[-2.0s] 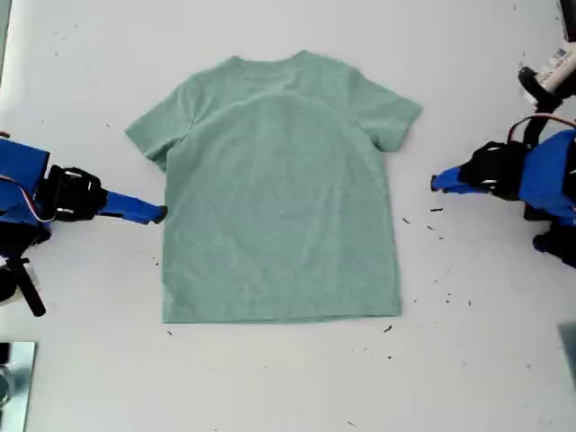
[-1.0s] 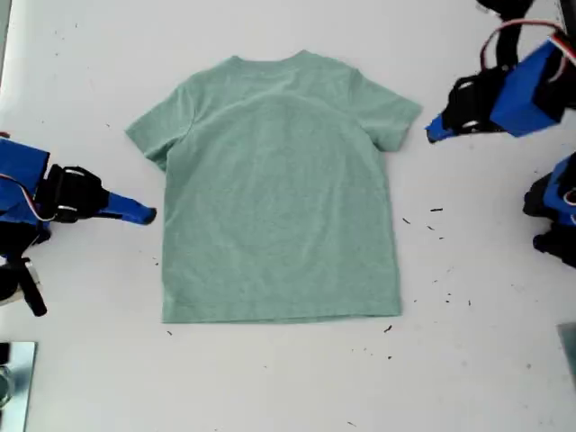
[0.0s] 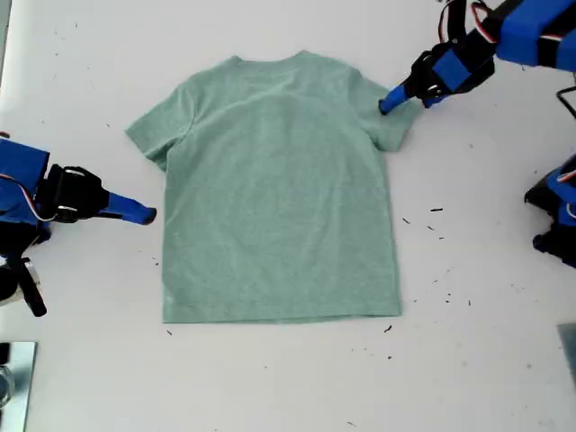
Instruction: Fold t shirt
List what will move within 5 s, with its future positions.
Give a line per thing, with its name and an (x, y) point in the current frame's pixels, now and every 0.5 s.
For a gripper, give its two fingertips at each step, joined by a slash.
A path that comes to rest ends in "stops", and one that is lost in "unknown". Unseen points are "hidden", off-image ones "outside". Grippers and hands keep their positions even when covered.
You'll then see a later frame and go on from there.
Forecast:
mint green t-shirt: (278, 186) (294, 181) (296, 181) (291, 183) (287, 185) (286, 185) (286, 185) (286, 186) (288, 187) stops
robot's left gripper: (149, 222)/(149, 222) (149, 222)/(149, 222) (149, 222)/(149, 222) (149, 222)/(149, 222) (150, 219)/(151, 219) (139, 205)/(139, 205) (141, 82)/(154, 80) (156, 80)/(185, 77) (172, 124)/(190, 123) (199, 79)/(200, 79) (295, 126)/(298, 126)
robot's right gripper: (426, 101)/(398, 103) (427, 72)/(426, 72) (337, 82)/(336, 82) (292, 112)/(263, 113) (417, 148)/(411, 149) (459, 189)/(456, 189) (456, 188)/(454, 188) (453, 184)/(450, 184) stops

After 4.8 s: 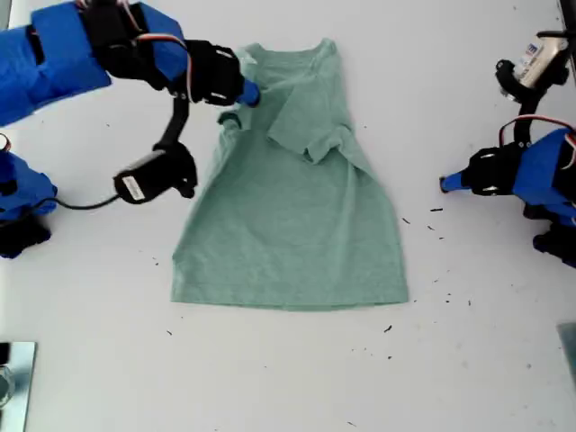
mint green t-shirt: (290, 190) (290, 191) (291, 192) (291, 192) (291, 192) (294, 194) (298, 198) (296, 201) (281, 202) stops
robot's left gripper: (264, 103)/(264, 103) (286, 116)/(309, 124) (171, 126)/(172, 126) (156, 197)/(156, 197) (157, 196)/(157, 196) (158, 196)/(158, 196) (157, 198)/(157, 198) (157, 198)/(157, 198) (157, 197)/(157, 197) (157, 197)/(157, 197) (153, 206)/(153, 206)
robot's right gripper: (453, 184)/(450, 184) (453, 184)/(450, 184) (453, 184)/(450, 184) (458, 185)/(430, 191) (425, 236)/(391, 248) (408, 258)/(405, 260) (415, 257)/(414, 257) (339, 269)/(338, 269) (289, 254)/(256, 275) (411, 199)/(405, 201) (452, 199)/(449, 199)

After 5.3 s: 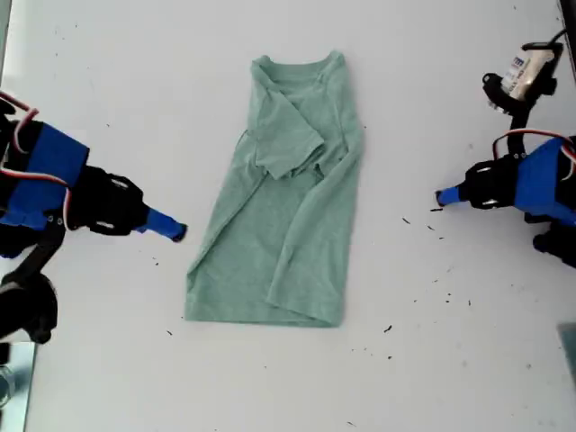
mint green t-shirt: (281, 202) (281, 202) (276, 203) (277, 202) (290, 196) stops
robot's left gripper: (155, 230)/(174, 235) (177, 245)/(207, 254) (190, 253)/(193, 254) (205, 240)/(206, 241) (291, 262)/(306, 270) (270, 248)/(291, 261) (147, 212)/(147, 212) (147, 224)/(151, 224) (206, 250)/(235, 259) (235, 280)/(263, 293) (252, 296)/(255, 298)
robot's right gripper: (452, 198)/(450, 198) (452, 198)/(449, 198) (451, 197)/(448, 197) (450, 197)/(448, 197) (451, 197)/(448, 197) (451, 197)/(448, 197) (451, 197)/(448, 197) (449, 206)/(447, 206) (359, 244)/(319, 259) (345, 280)/(308, 292) (332, 288)/(327, 290)

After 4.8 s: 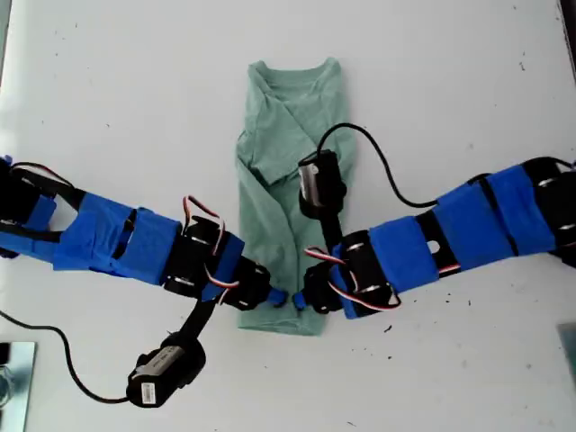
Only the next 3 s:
mint green t-shirt: (292, 193) (291, 197) (287, 203) (289, 177) (291, 158) stops
robot's left gripper: (250, 293)/(273, 305) (255, 302)/(256, 303) (260, 290)/(261, 291) (250, 152)/(263, 155) (179, 95)/(203, 90) (150, 194)/(151, 193) (153, 211)/(157, 209)
robot's right gripper: (338, 284)/(310, 292) (326, 293)/(324, 294) (321, 269)/(320, 270) (330, 140)/(322, 138) (401, 107)/(389, 96) (435, 177)/(419, 173) (443, 181)/(427, 182)

